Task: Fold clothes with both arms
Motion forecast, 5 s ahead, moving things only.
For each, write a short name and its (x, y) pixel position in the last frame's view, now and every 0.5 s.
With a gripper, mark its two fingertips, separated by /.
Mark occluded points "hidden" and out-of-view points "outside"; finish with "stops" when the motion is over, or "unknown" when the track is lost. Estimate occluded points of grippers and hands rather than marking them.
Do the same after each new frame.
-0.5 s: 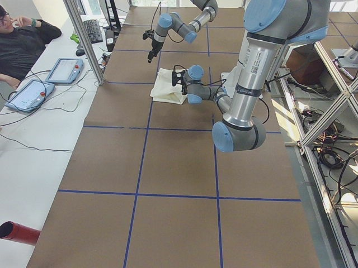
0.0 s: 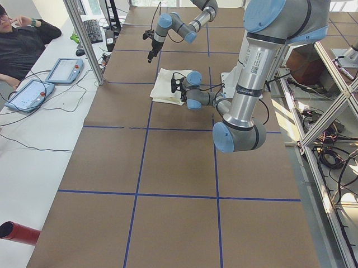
robot's left gripper: (181, 98)/(181, 86) (181, 100)/(181, 88) (179, 95)/(178, 82) (172, 90)/(174, 78) (158, 107)/(165, 96) (147, 147)/(158, 134) (159, 195)/(166, 175) (171, 199)/(175, 178) stops
robot's right gripper: (150, 63)/(155, 57) (150, 63)/(155, 57) (150, 61)/(155, 55) (153, 44)/(155, 37) (163, 14)/(162, 8) (178, 3)/outside (191, 4)/outside stops

